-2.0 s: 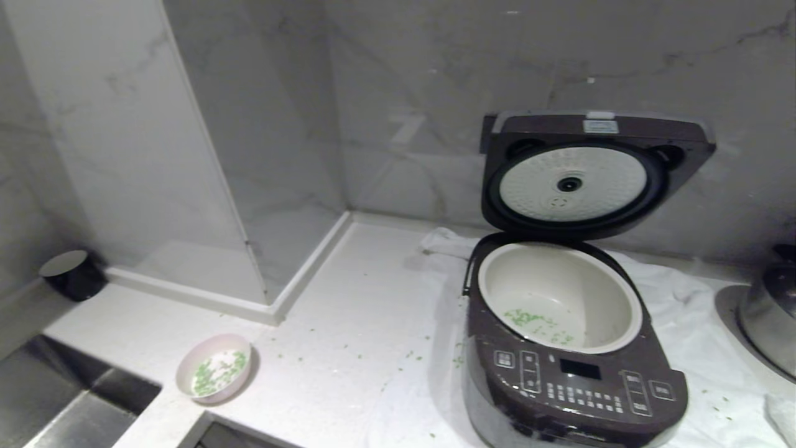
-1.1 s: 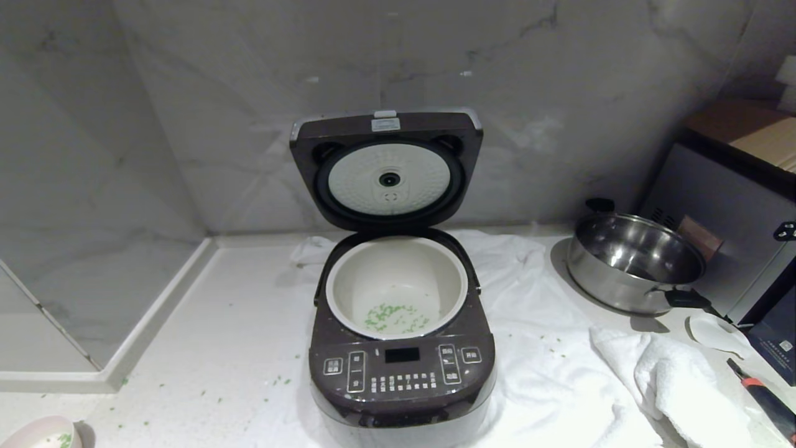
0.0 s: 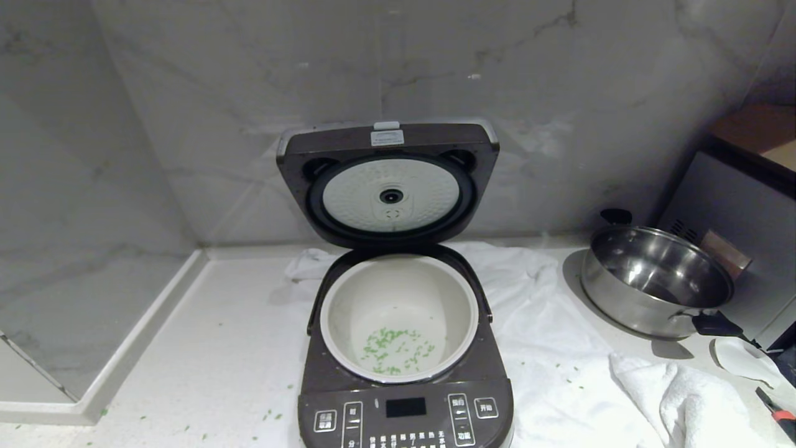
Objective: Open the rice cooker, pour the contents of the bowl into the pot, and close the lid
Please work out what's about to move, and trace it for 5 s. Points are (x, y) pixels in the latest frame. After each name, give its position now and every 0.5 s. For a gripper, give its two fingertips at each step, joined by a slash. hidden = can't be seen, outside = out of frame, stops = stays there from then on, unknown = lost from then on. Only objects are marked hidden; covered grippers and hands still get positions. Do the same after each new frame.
robot's left gripper: outside outside outside outside (8, 432)/(11, 431) (31, 408)/(34, 407) (26, 413)/(29, 412) (28, 418)/(30, 417) (31, 421)/(34, 420) (34, 424)/(37, 424) (35, 426)/(38, 426)
robot's right gripper: outside outside outside outside outside outside (633, 165)/(634, 165) (560, 205)/(561, 205) (516, 186)/(517, 186) (479, 201)/(480, 201) (462, 188)/(463, 188)

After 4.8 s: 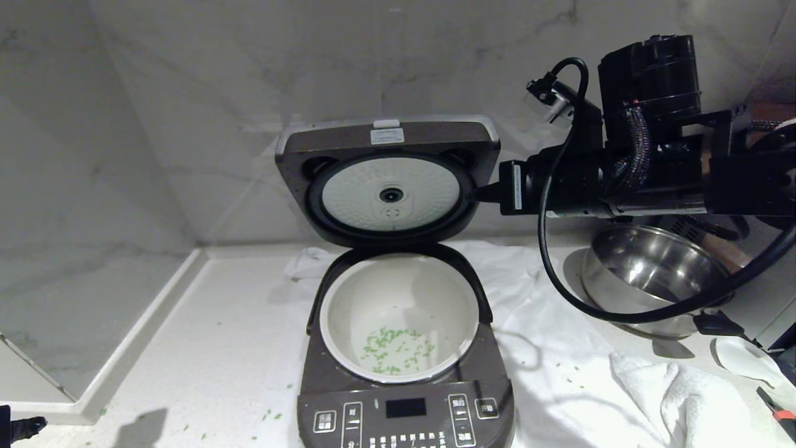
rice cooker lid: (389, 184) (389, 177) (393, 168) stops
robot's left gripper: (35, 426)/(38, 425) (34, 426)/(37, 425) (34, 426)/(37, 425) (34, 426)/(37, 425) (36, 427)/(38, 426) (35, 429)/(37, 428) (39, 423)/(42, 422) (37, 423)/(40, 423) (33, 426)/(35, 425) (11, 437)/(14, 436) outside
robot's right gripper: (469, 197)/(470, 197) (459, 173)/(459, 173) (456, 162)/(457, 162) (461, 151)/(462, 151) (444, 165)/(445, 165) (460, 215)/(461, 215) (662, 195)/(663, 194) (664, 94)/(665, 94) outside outside outside

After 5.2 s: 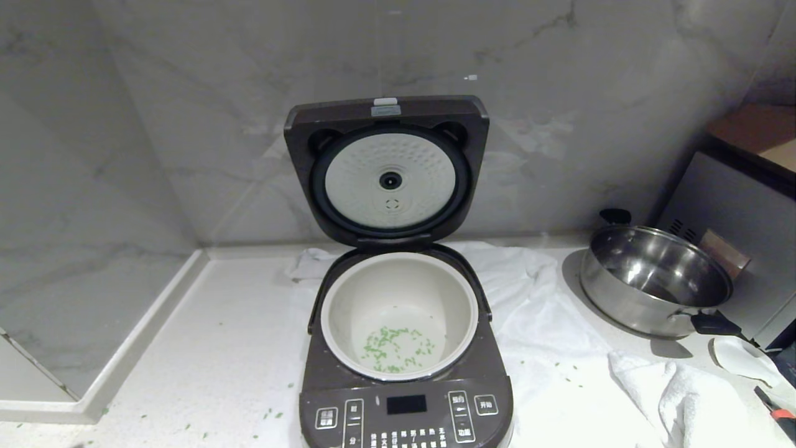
pink bowl: hidden hidden hidden hidden hidden hidden hidden hidden (55, 447) (60, 445) (77, 435)

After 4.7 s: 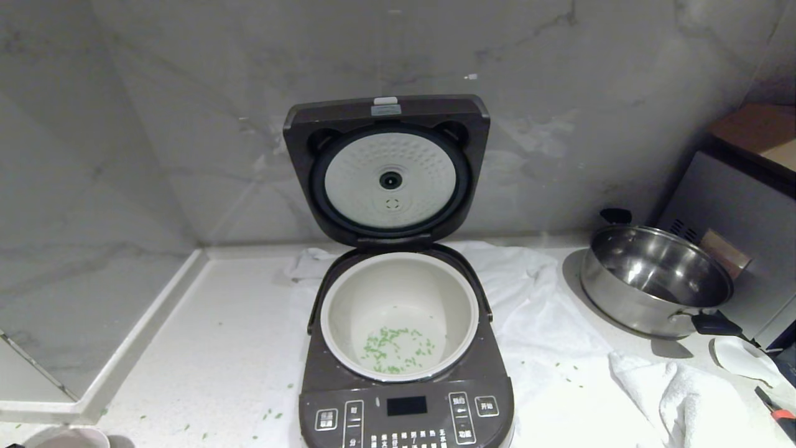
pink bowl: (62, 443) (91, 427) (114, 402) (141, 351) (162, 326) (186, 299) (231, 273) (282, 262) (322, 262) (343, 249) (357, 242)
robot's left gripper: outside outside (94, 418)/(98, 416) (127, 363)/(130, 362) (142, 343)/(145, 342) (160, 318)/(163, 317) (208, 278)/(211, 277) (260, 282)/(262, 281) (301, 286)/(303, 285) (321, 260)/(323, 259) (341, 261)/(343, 260)

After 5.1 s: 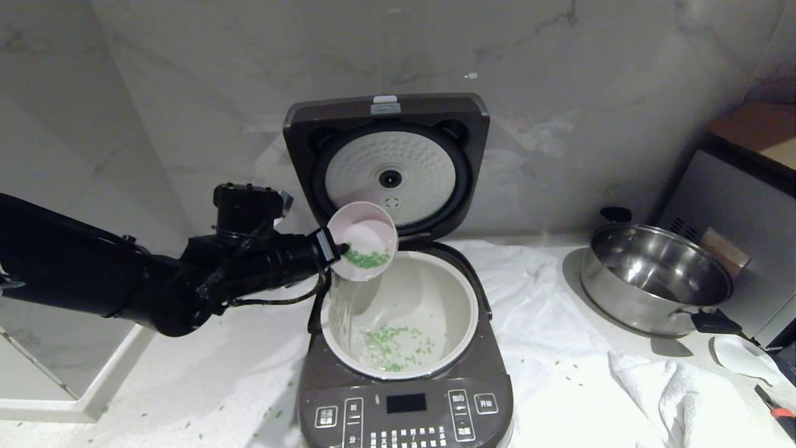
pink bowl: (361, 241) (386, 238) (394, 225) (390, 218) (409, 235) (414, 248) (380, 242) (318, 242) (266, 215) (237, 255) (197, 308)
robot's left gripper: (346, 251)/(348, 250) (365, 224)/(366, 223) (373, 221)/(375, 220) (365, 209)/(367, 208) (380, 221)/(381, 220) (399, 242)/(401, 242) (355, 231)/(357, 232) (298, 220)/(301, 221) (231, 191)/(234, 192) (217, 234)/(219, 234) (191, 273)/(194, 273)

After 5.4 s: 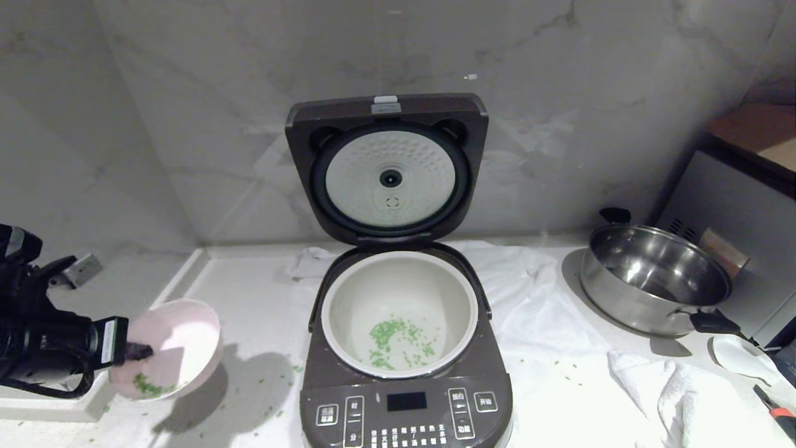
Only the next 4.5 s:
pink bowl: (165, 351) (142, 418) (153, 432) stops
robot's left gripper: (146, 350)/(149, 349) (116, 424)/(119, 423) outside/(124, 447) (117, 447)/(132, 441) (95, 434)/(145, 418) (91, 386)/(155, 367) (166, 307)/(199, 295) (225, 189)/(226, 188) (243, 56)/(244, 54) (321, 53)/(323, 52)

